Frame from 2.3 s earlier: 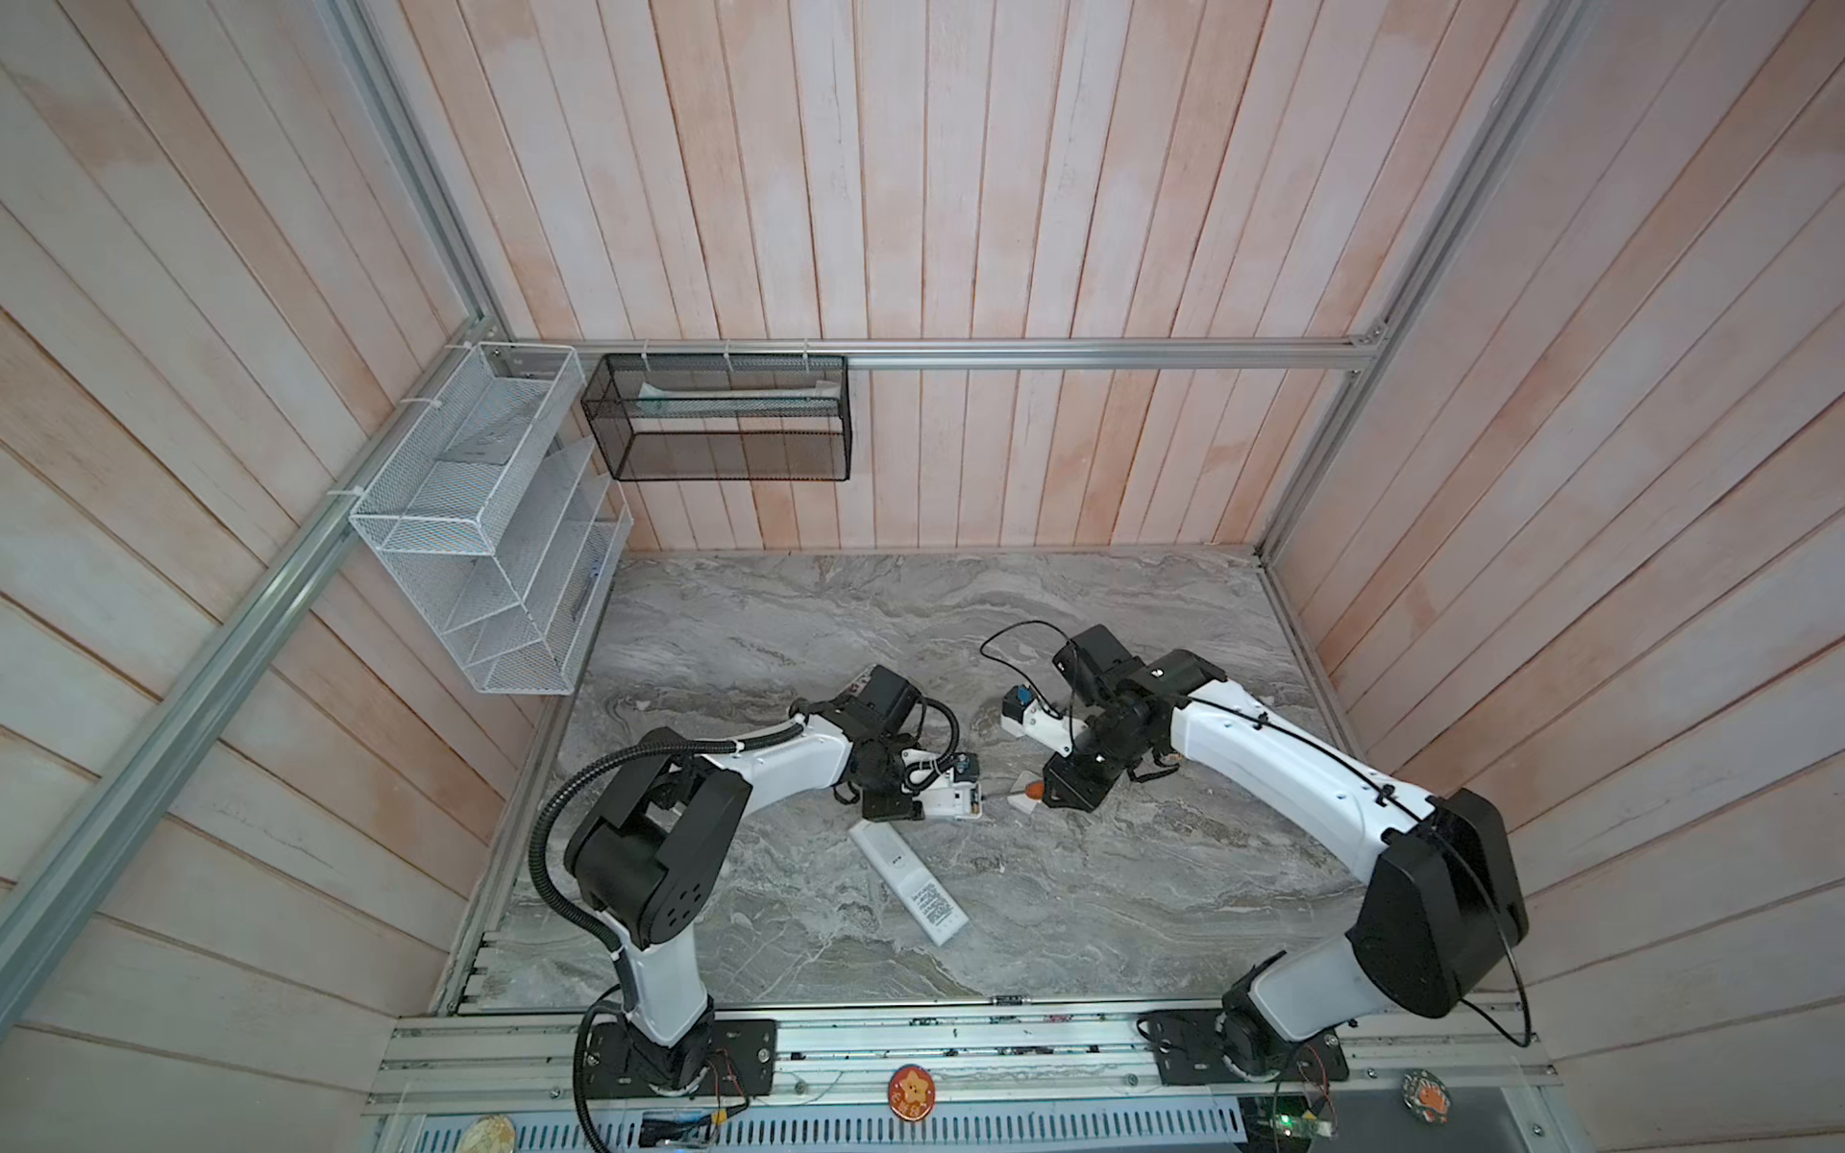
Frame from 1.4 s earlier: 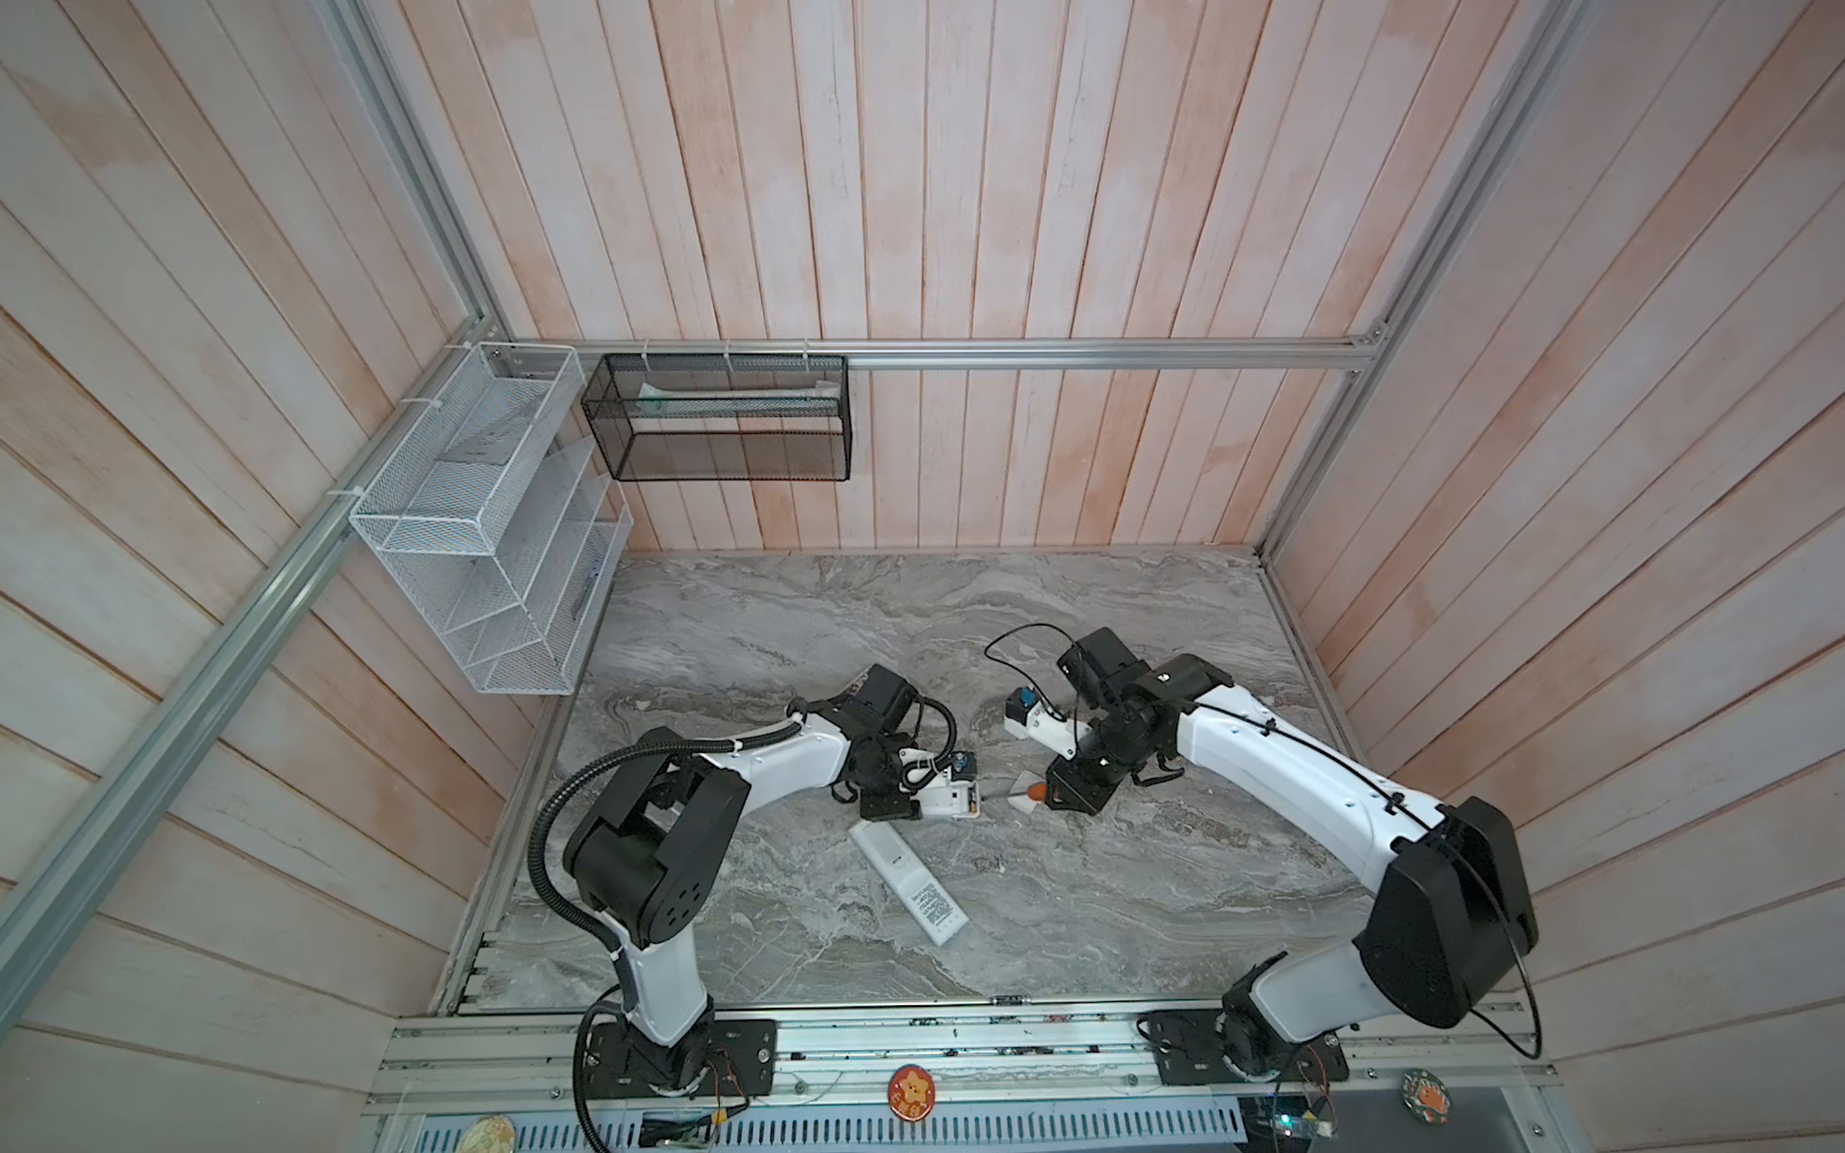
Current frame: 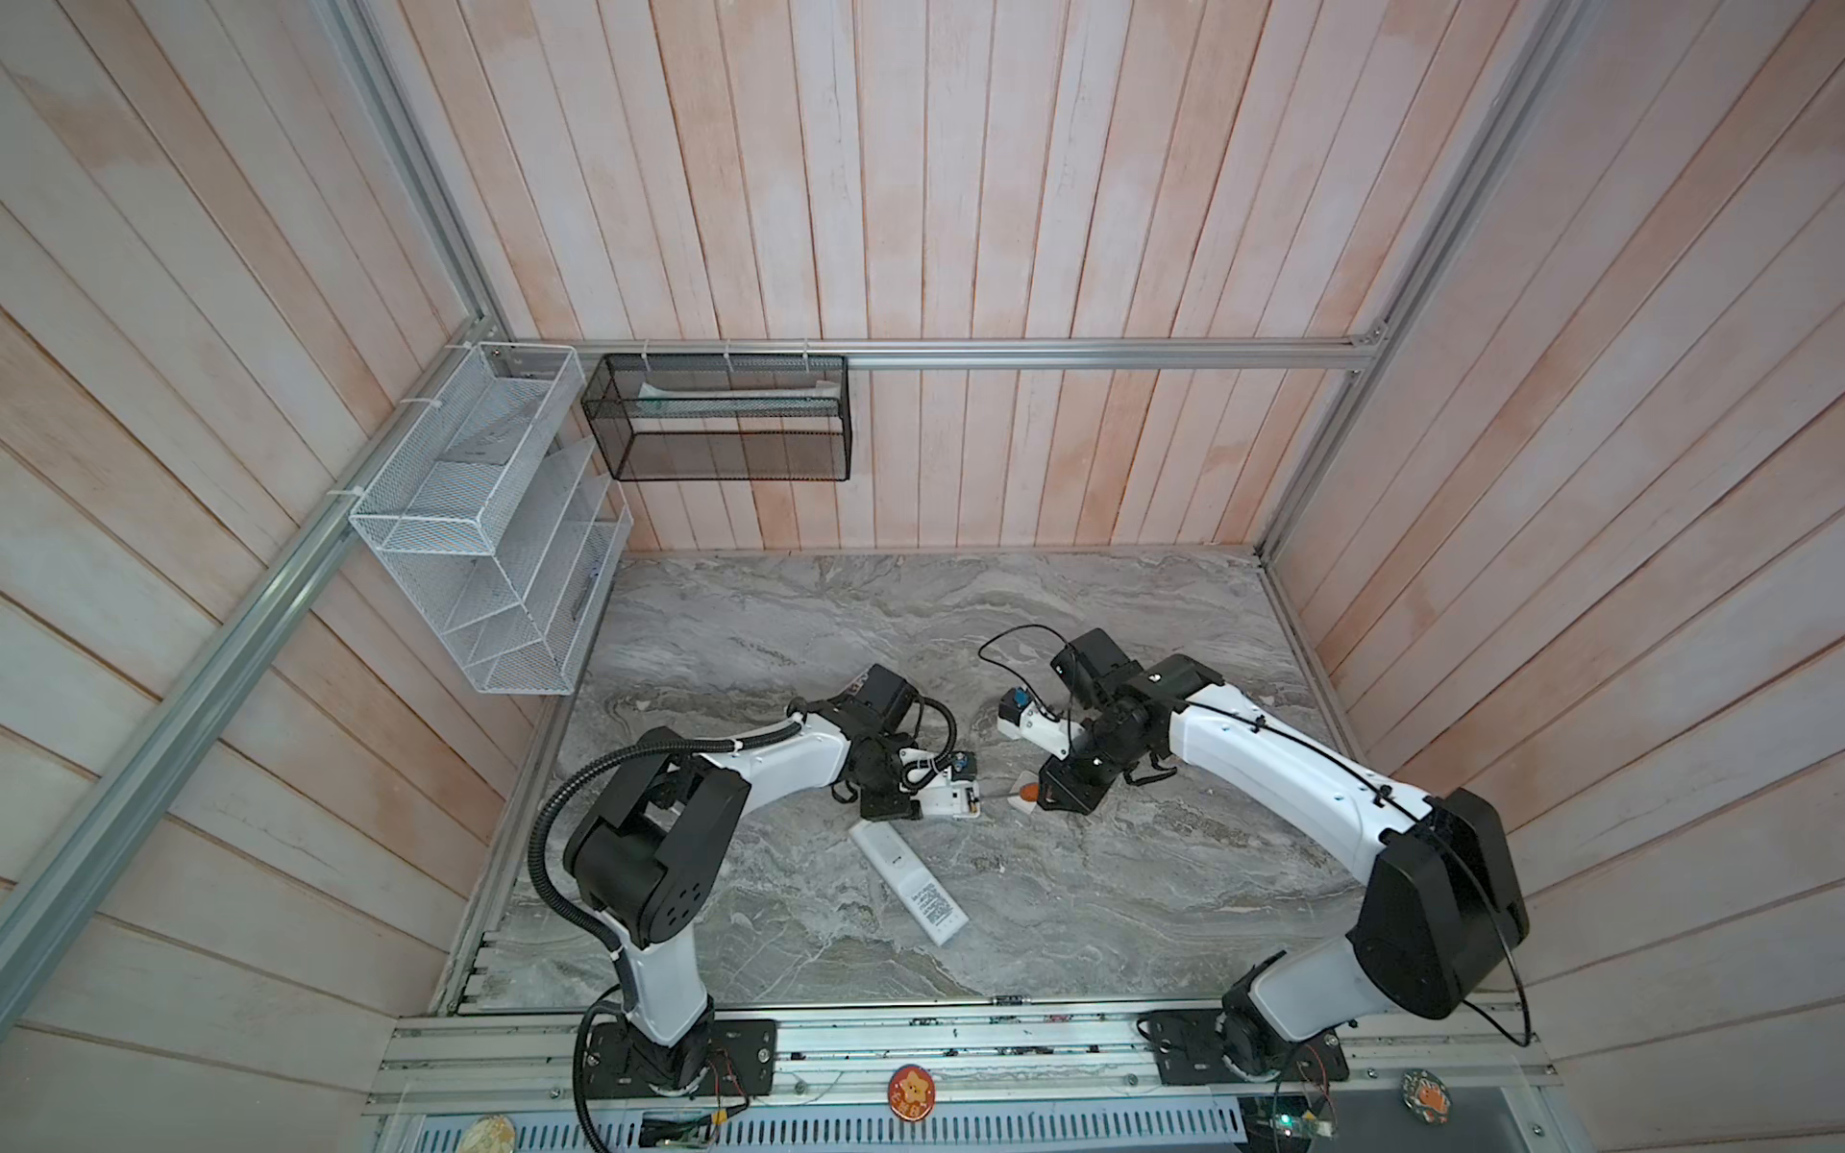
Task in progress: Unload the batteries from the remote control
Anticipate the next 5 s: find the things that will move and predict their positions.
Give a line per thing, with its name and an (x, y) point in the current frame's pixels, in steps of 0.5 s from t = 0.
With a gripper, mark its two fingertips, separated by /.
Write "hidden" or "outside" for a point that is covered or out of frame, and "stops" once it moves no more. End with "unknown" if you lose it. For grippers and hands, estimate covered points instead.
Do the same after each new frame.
orange-handled screwdriver: (1029, 793) (1024, 798) (1023, 797) (1023, 794) (1027, 781) (1040, 751) (1063, 701) (1079, 664) (1085, 651) (1056, 646) (1003, 668)
small dark battery: (963, 798) (963, 798) (964, 800) (973, 802) (995, 807) (1009, 813) stops
robot's left gripper: (918, 780)/(918, 816) (918, 781)/(918, 817) (916, 784)/(916, 819) (921, 791)/(920, 826) (922, 792)/(922, 827) (922, 790)/(922, 825) (928, 741)/(931, 812) (926, 654)/(960, 731) (914, 654)/(951, 652) (965, 687)/(984, 671) (1001, 661)/(1016, 650)
robot's right gripper: (1041, 805)/(1051, 793) (1032, 811)/(1040, 799) (1033, 812)/(1041, 800) (1035, 805)/(1044, 793) (1039, 800)/(1047, 788) (1051, 763)/(1062, 752) (1070, 718)/(1083, 710) (1086, 682)/(1099, 674) (1092, 675)/(1106, 666) (1056, 668)/(1067, 661) (1007, 693)/(1016, 684)

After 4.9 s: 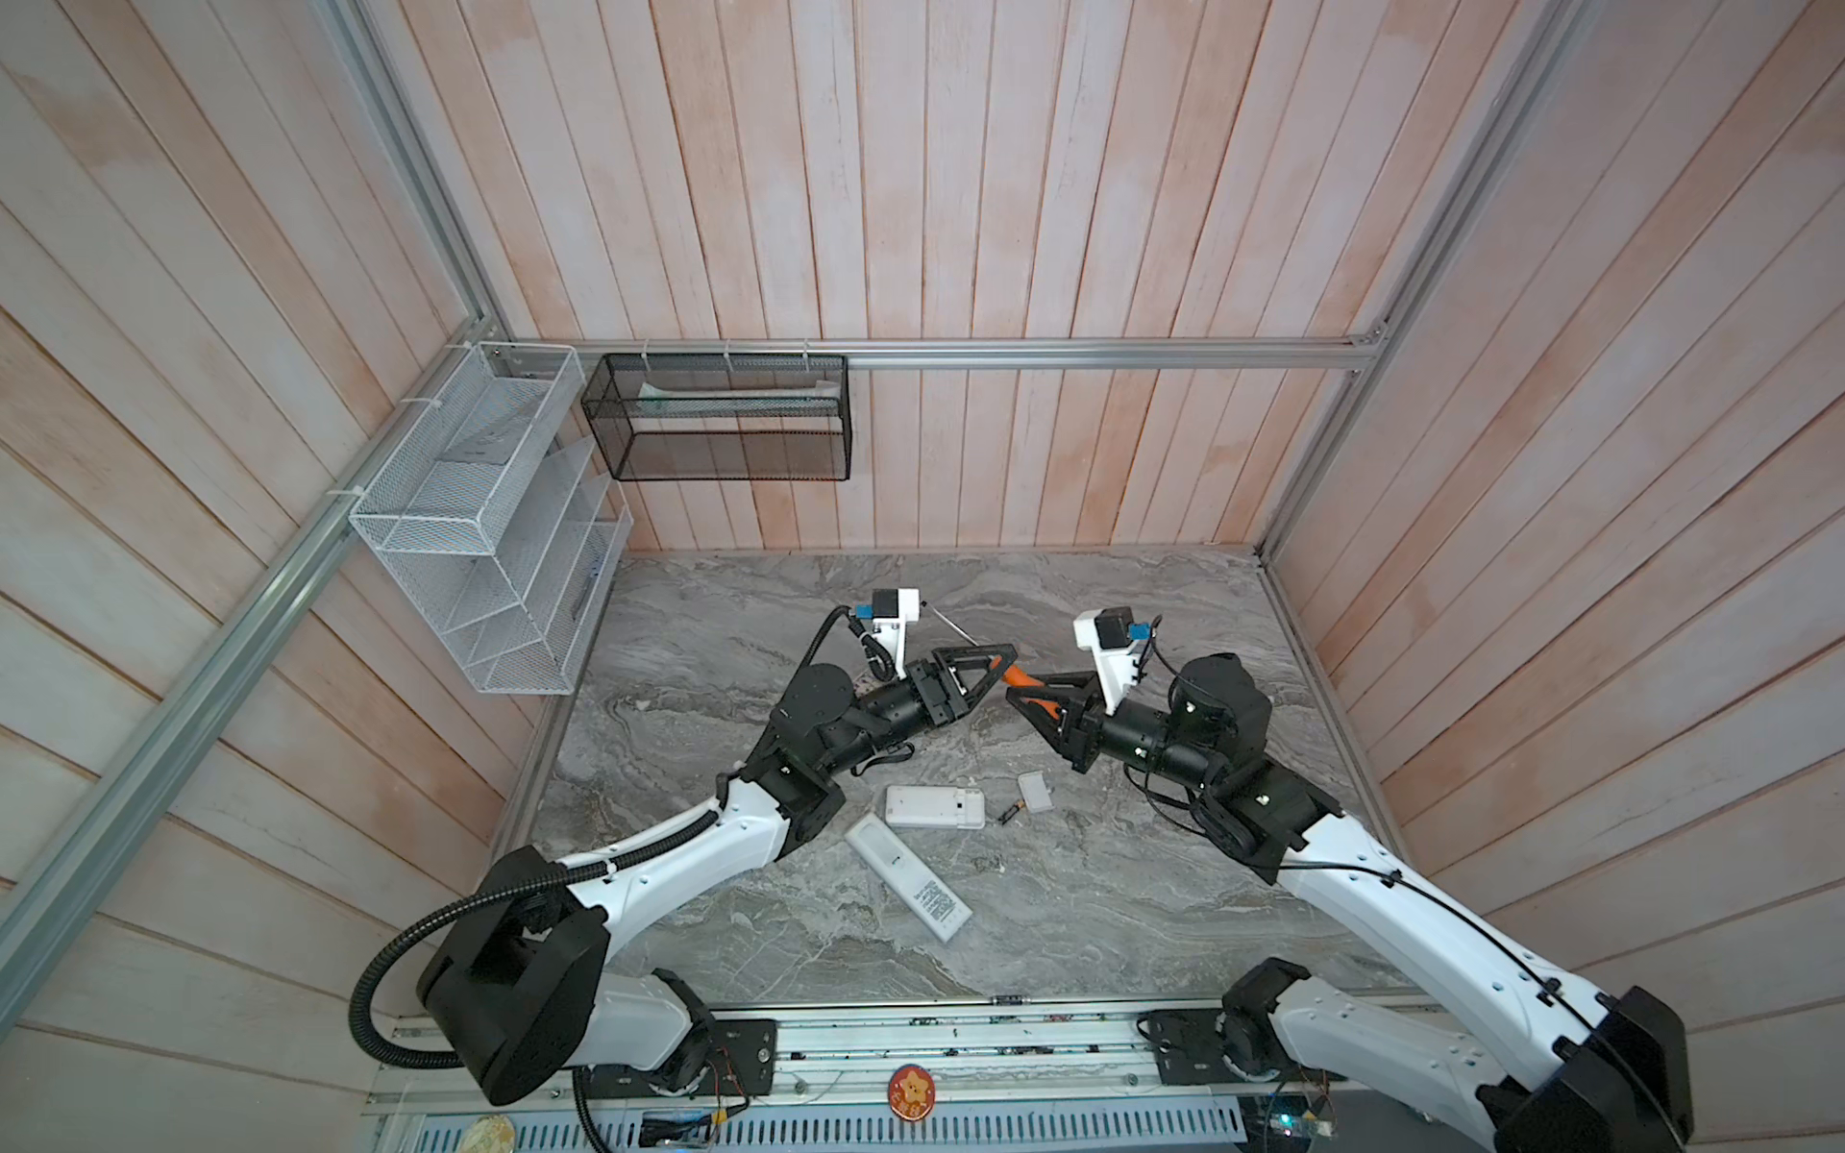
orange-handled screwdriver: (1003, 669) (1001, 667) (1000, 666) (935, 670) (851, 735) (817, 803) (814, 806) (825, 804) stops
robot's left gripper: (997, 661)/(1013, 650) (1009, 659)/(1016, 654) (1011, 657)/(1015, 653) (962, 664)/(968, 659) (837, 725)/(851, 723) (814, 790)/(828, 791) (812, 792)/(826, 793) (807, 791)/(840, 795) (800, 753)/(850, 755) (758, 732)/(818, 727) (751, 733)/(811, 728)
robot's right gripper: (1009, 692)/(1018, 683) (1003, 688)/(1012, 679) (998, 690)/(1019, 671) (1064, 664)/(1121, 642) (1035, 662)/(1095, 651) (1032, 693)/(1091, 679) (1023, 702)/(1082, 689) (1013, 729)/(1070, 716) (935, 838)/(982, 801) (884, 883)/(924, 843) (881, 889)/(917, 854)

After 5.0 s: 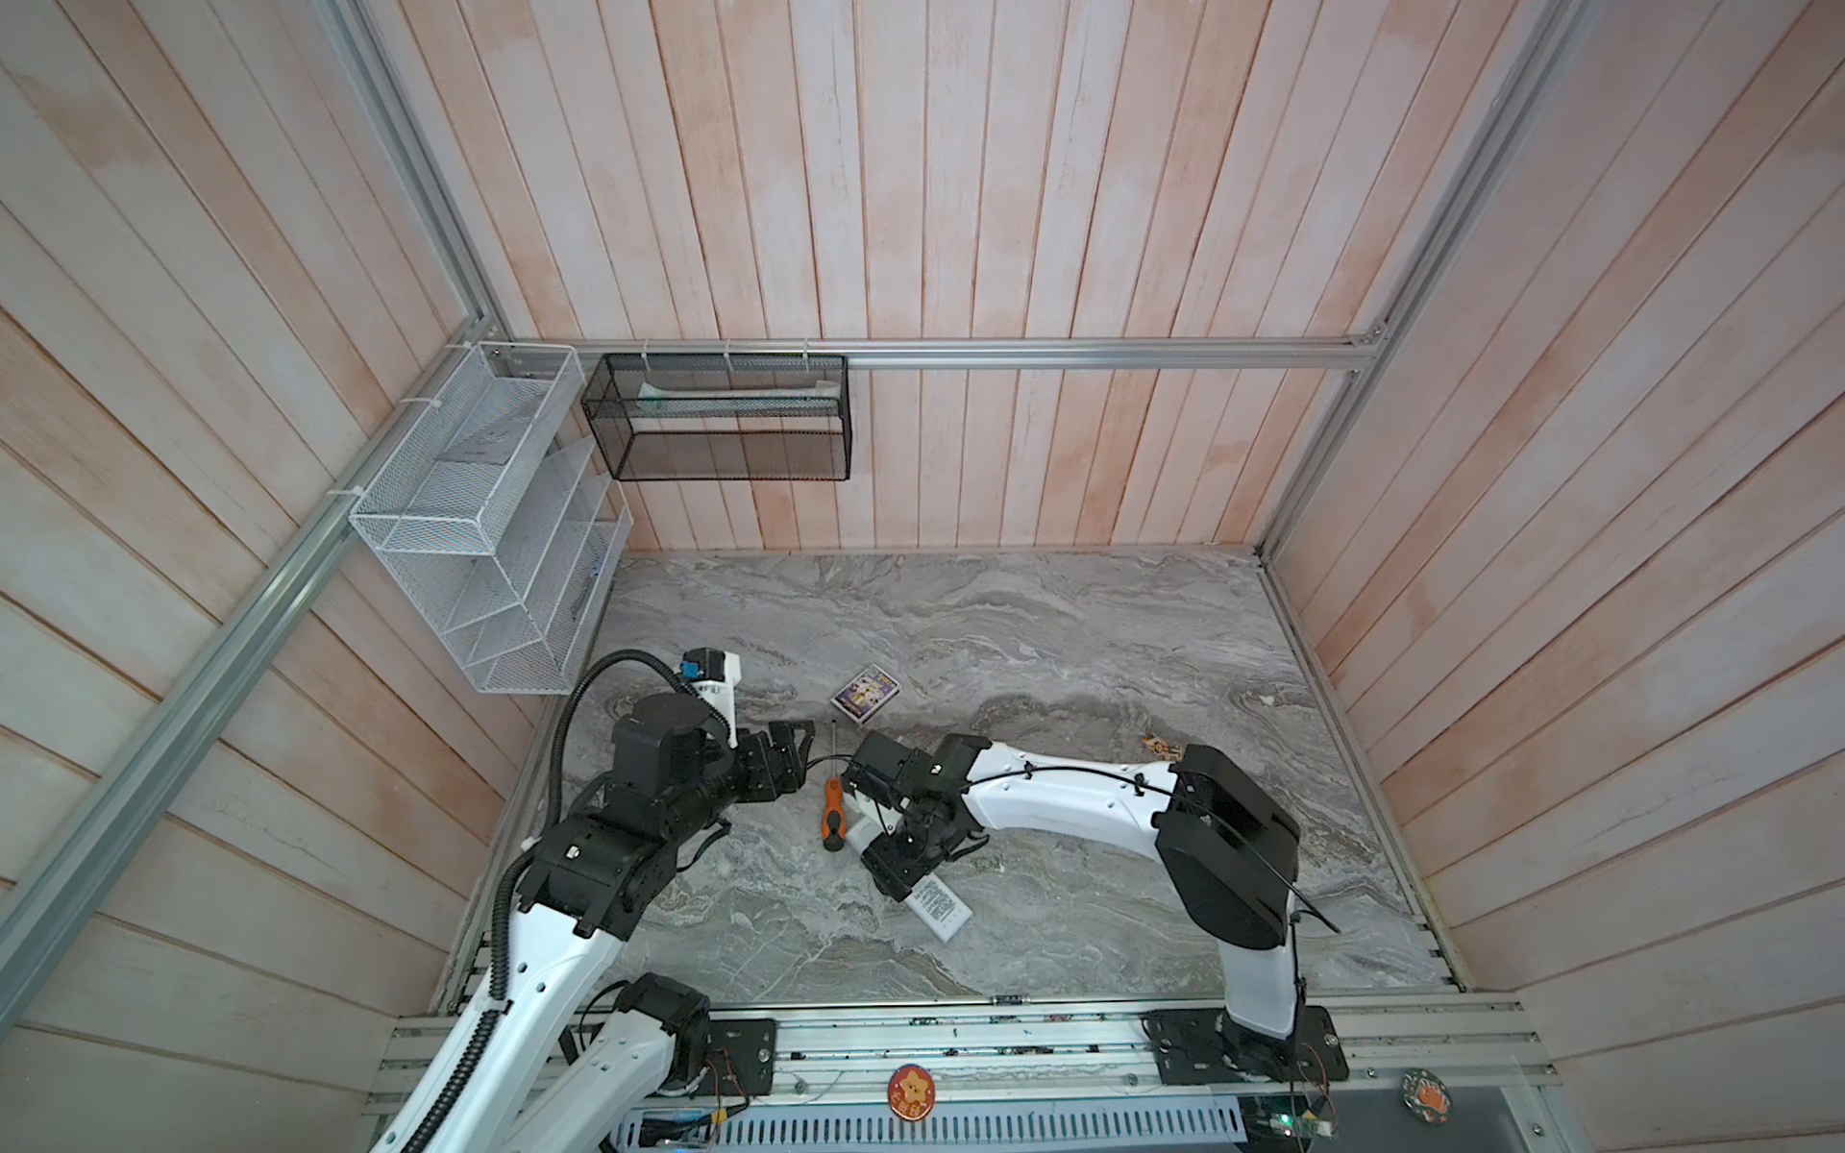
long white remote control: (908, 879) (908, 879) (906, 861) (951, 814) (1026, 749) (1026, 745) (1020, 754) (987, 778) (972, 806) stops
white battery cover: hidden hidden hidden hidden (1041, 712) (1050, 707) (1046, 720) (1018, 760) (1000, 796) hidden hidden
robot's left gripper: (751, 733)/(811, 728) (749, 741)/(809, 736) (748, 746)/(809, 741) (755, 737)/(816, 732) (915, 766)/(965, 782) (992, 771)/(1028, 784) (1000, 768)/(1008, 771) (927, 755)/(934, 756) (926, 811)/(933, 813) stops
robot's right gripper: (881, 889)/(917, 854) (879, 883)/(910, 853) (882, 870)/(907, 848) (921, 756)/(951, 748) (1025, 723)/(1040, 743) (1036, 708)/(1043, 734) (1036, 710)/(1045, 740) (1040, 709)/(1083, 709) (1005, 856)/(1018, 773) (990, 837)/(996, 763) (986, 832)/(986, 781)

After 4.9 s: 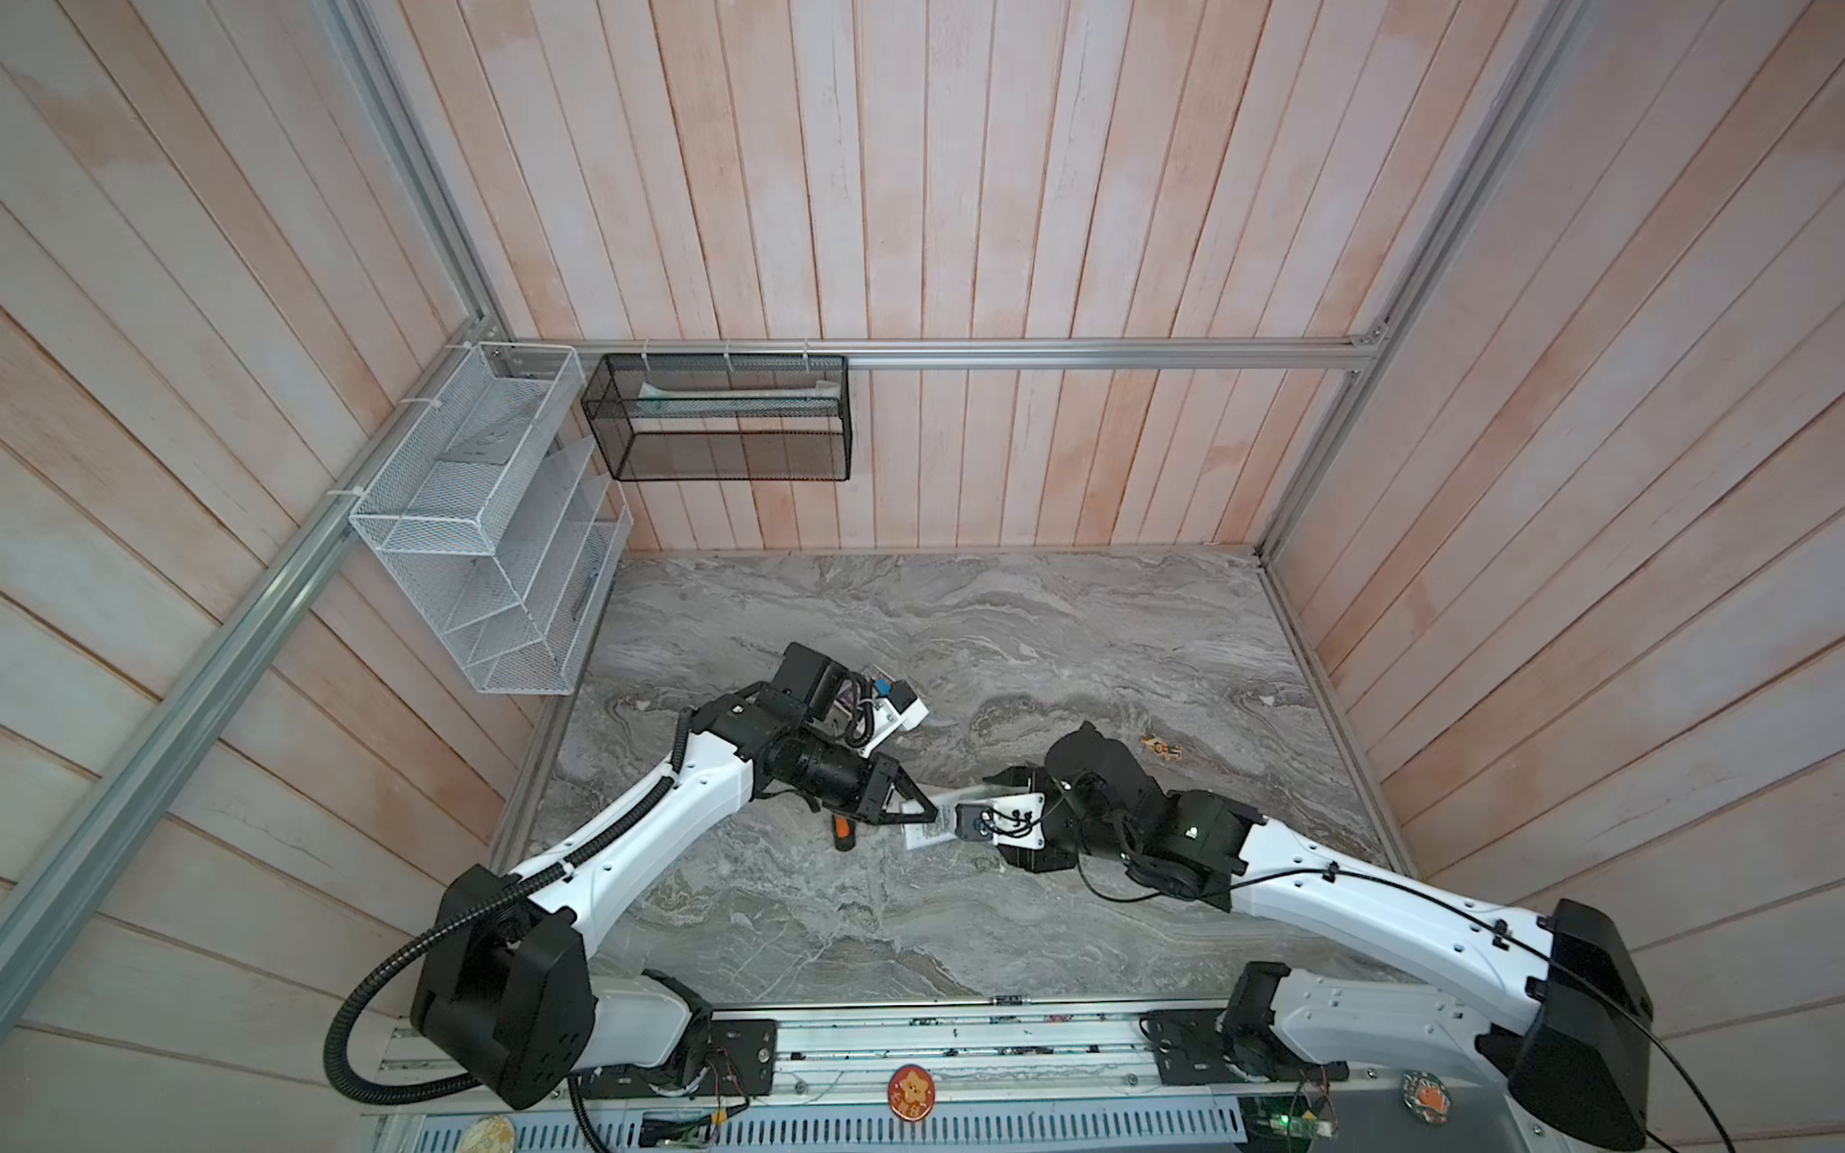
long white remote control: (972, 816) (974, 822) (974, 819) (963, 819) (944, 846) stops
white battery cover: hidden hidden hidden (995, 819) (981, 846) stops
robot's left gripper: (928, 816)/(934, 818) (932, 819)/(937, 820) (932, 816)/(944, 818) (933, 816)/(939, 817) (909, 852)/(916, 852) stops
robot's right gripper: (987, 830)/(987, 782) (985, 835)/(984, 792) (986, 841)/(988, 798) (980, 844)/(991, 780) (1016, 729)/(1070, 713) (981, 842)/(1036, 844) (955, 863)/(1012, 867) (955, 860)/(1004, 863) stops

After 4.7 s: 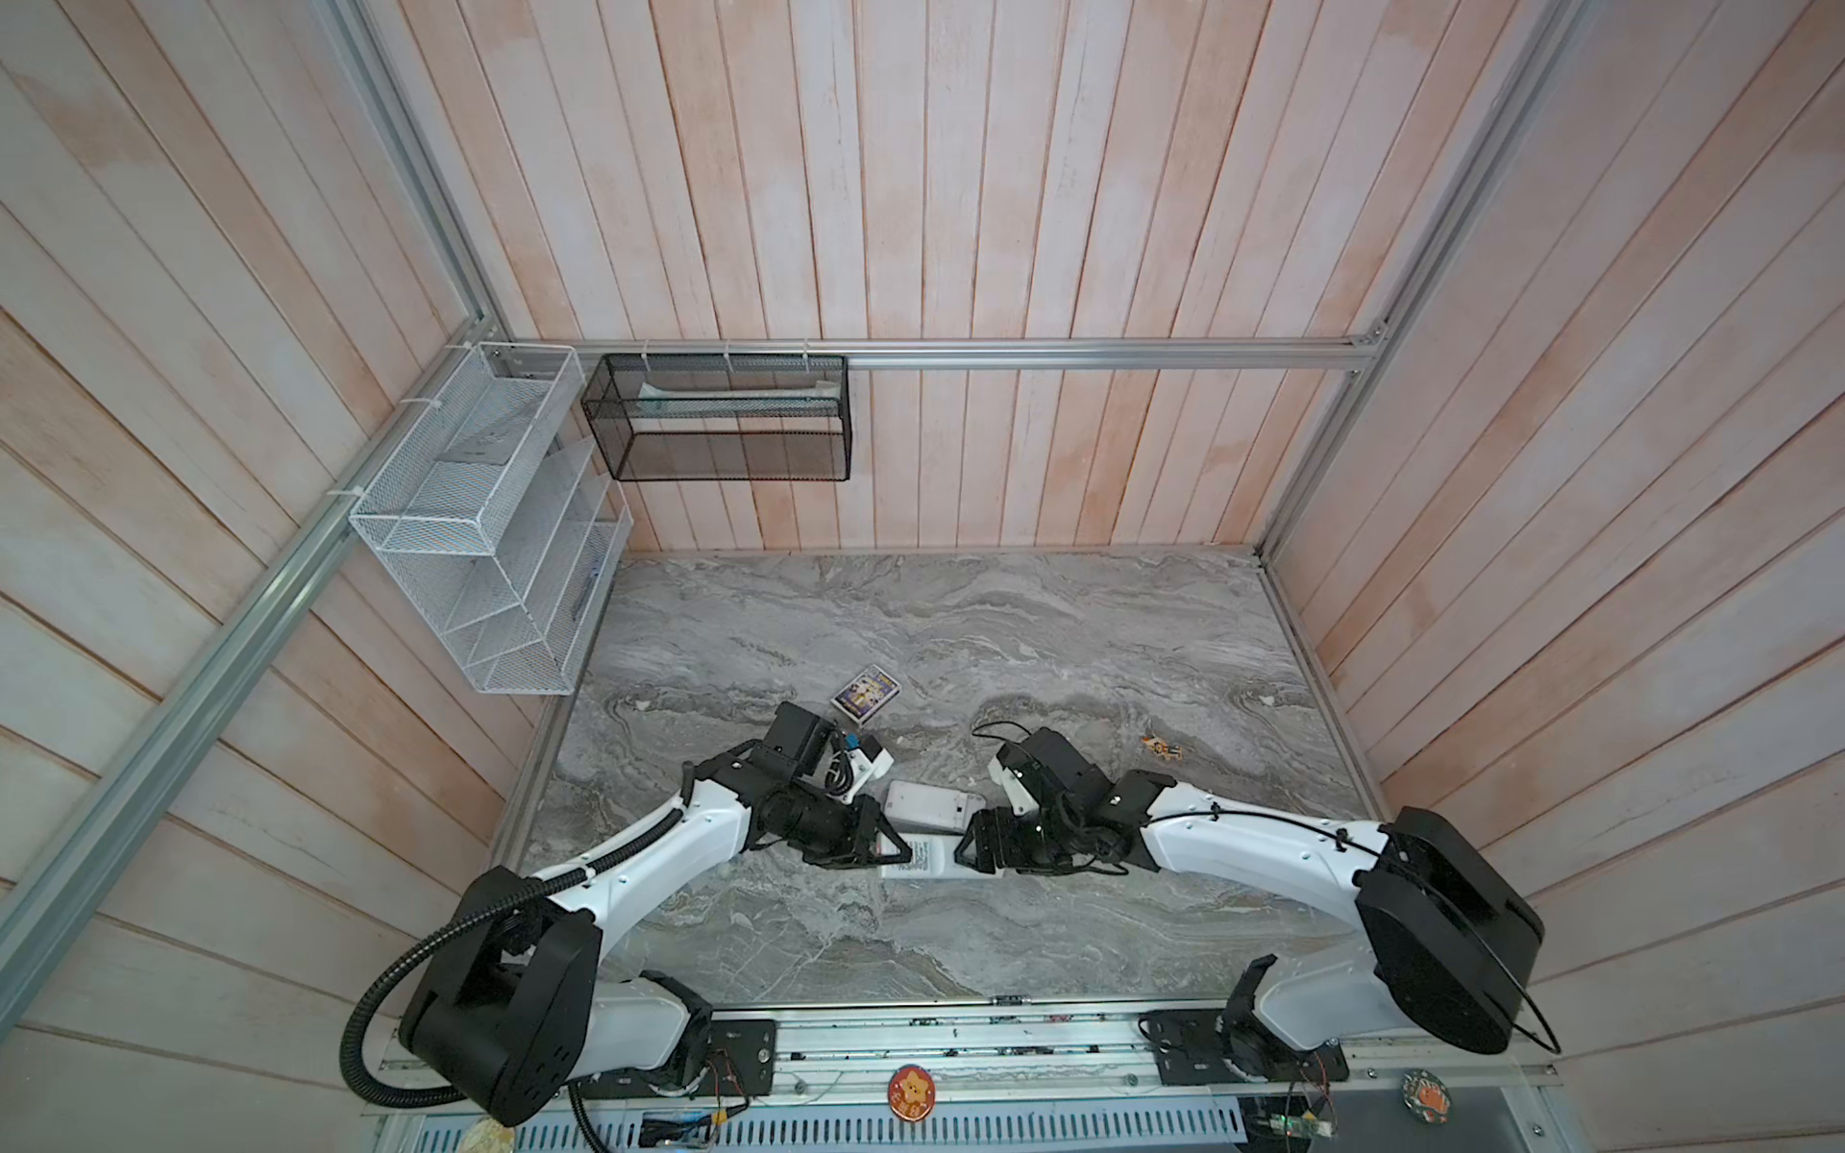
white battery cover: (974, 856) (977, 854) (979, 852) (980, 850) (980, 850) (980, 850) (980, 850) (983, 850) (1023, 847) (1049, 853) (1074, 859)
robot's right gripper: (957, 856)/(1004, 859) (962, 851)/(1014, 845) (986, 844)/(1041, 837) (965, 833)/(1024, 826) (959, 843)/(1016, 836) (958, 849)/(1015, 842) (964, 849)/(1021, 843) (981, 844)/(1040, 836) (1018, 818)/(1082, 813) (995, 799)/(1055, 787) (997, 791)/(1054, 774)

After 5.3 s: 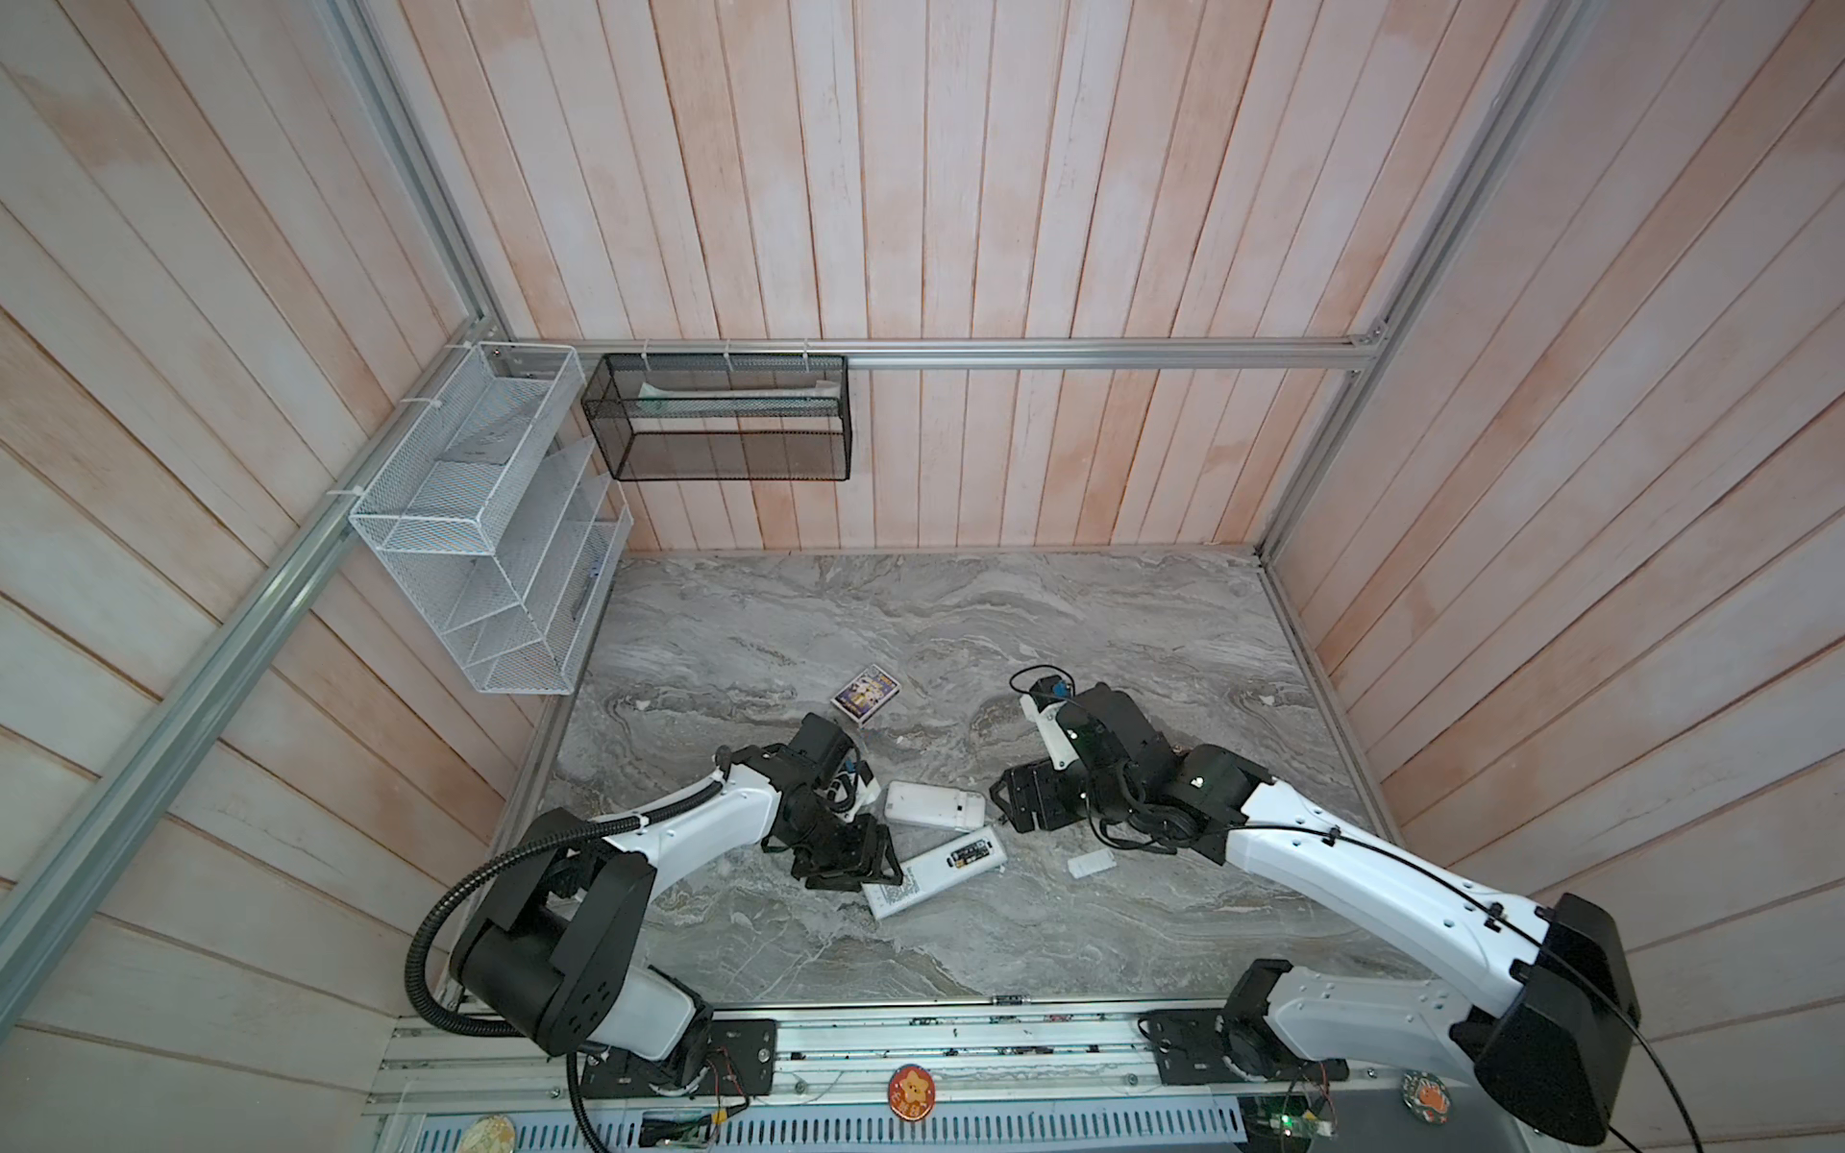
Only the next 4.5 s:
orange-handled screwdriver: hidden (845, 798) (845, 798) (845, 798) (845, 798) (845, 798) (849, 794) (855, 788) (928, 759) (948, 757)
robot's left gripper: (863, 886)/(901, 882) (843, 857)/(906, 853) (772, 760)/(834, 744) (744, 753)/(808, 736) (688, 759)/(756, 741) (690, 760)/(758, 744) (697, 760)/(764, 748) (716, 754)/(779, 745) (776, 723)/(826, 708) (858, 705)/(883, 685)
robot's right gripper: (993, 792)/(1050, 774) (992, 801)/(1037, 757) (927, 768)/(971, 731) (853, 777)/(892, 736) (824, 794)/(868, 770) (826, 813)/(862, 794) (831, 817)/(845, 810) (841, 807)/(855, 800) (928, 775)/(939, 769) (959, 761)/(964, 757)

